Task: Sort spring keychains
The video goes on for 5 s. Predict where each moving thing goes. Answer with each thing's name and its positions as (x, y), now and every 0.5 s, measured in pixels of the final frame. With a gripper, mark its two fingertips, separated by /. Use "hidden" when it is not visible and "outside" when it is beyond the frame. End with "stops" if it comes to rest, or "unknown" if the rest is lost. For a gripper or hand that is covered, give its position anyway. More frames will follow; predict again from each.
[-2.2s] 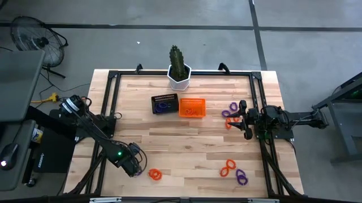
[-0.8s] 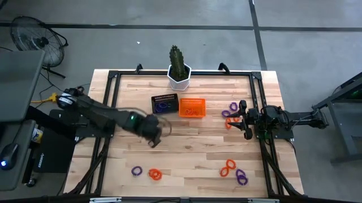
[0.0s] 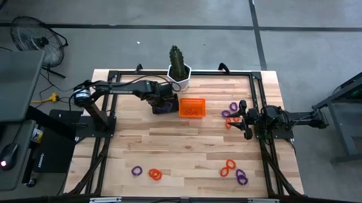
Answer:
robot's left gripper: (159, 104)/(159, 104) (160, 104)/(161, 105) (156, 106)/(159, 108) (142, 122)/(145, 125) (133, 153)/(135, 157) (135, 163)/(137, 167) (133, 164)/(135, 168) (133, 164)/(134, 168) (133, 165)/(133, 166) (142, 159)/(142, 159) (152, 137)/(153, 138)

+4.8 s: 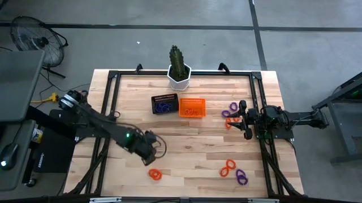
robot's left gripper: (148, 147)/(148, 148) (156, 121)/(157, 121) (161, 102)/(161, 102) (169, 102)/(169, 102) (165, 101)/(167, 103) (164, 103)/(169, 106) (150, 119)/(154, 123) (143, 147)/(145, 152) (147, 160)/(149, 166) (150, 164)/(152, 170) (149, 165)/(151, 171)

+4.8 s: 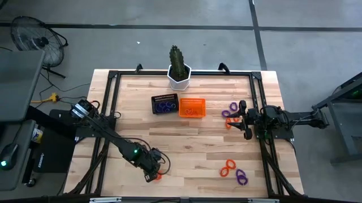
orange spring keychain: (157, 175) (157, 175) (156, 173) (155, 171) (154, 169) (154, 166) (154, 159) stops
robot's left gripper: (150, 164)/(152, 170) (149, 165)/(151, 171) (149, 159)/(151, 165) (147, 155)/(149, 161) (147, 158)/(148, 162) (147, 159)/(147, 160) (146, 149)/(147, 149) (152, 139)/(153, 139) (172, 125)/(172, 125) (184, 108)/(184, 108) (193, 105)/(194, 105)

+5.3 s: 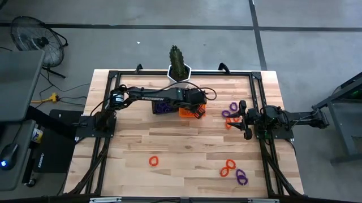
robot's left gripper: (192, 103)/(195, 106) (181, 110)/(185, 114) (166, 126)/(170, 131) (144, 147)/(147, 152) (147, 153)/(150, 158) (150, 155)/(154, 160) (150, 155)/(153, 159) (150, 156)/(151, 158) (154, 156)/(155, 157) (171, 148)/(171, 149) (184, 130)/(185, 131)

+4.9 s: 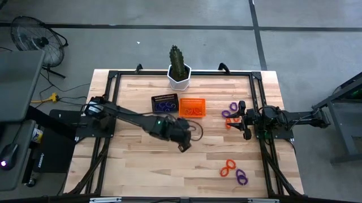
robot's left gripper: (182, 133)/(183, 134) (191, 115)/(191, 116) (192, 98)/(193, 99) (193, 102)/(194, 102) (191, 102)/(195, 104) (196, 106)/(199, 111) (203, 116)/(203, 120) (174, 111)/(173, 116) (152, 124)/(151, 129) (148, 127)/(146, 132) (144, 123)/(143, 128)

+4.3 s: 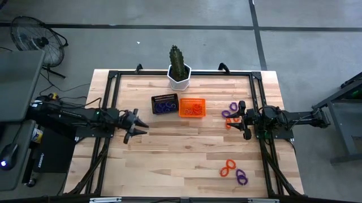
robot's left gripper: (149, 128)/(147, 133) (145, 125)/(144, 131) (143, 117)/(143, 123) (144, 115)/(143, 121) stops
robot's right gripper: (227, 124)/(226, 118) (227, 124)/(226, 118) (227, 124)/(226, 118) (227, 124)/(226, 118) (227, 124)/(226, 118) (227, 124)/(226, 118) (227, 124)/(226, 118) (226, 119)/(226, 114) (226, 107)/(228, 103) (223, 103)/(226, 100) (224, 113)/(227, 110)

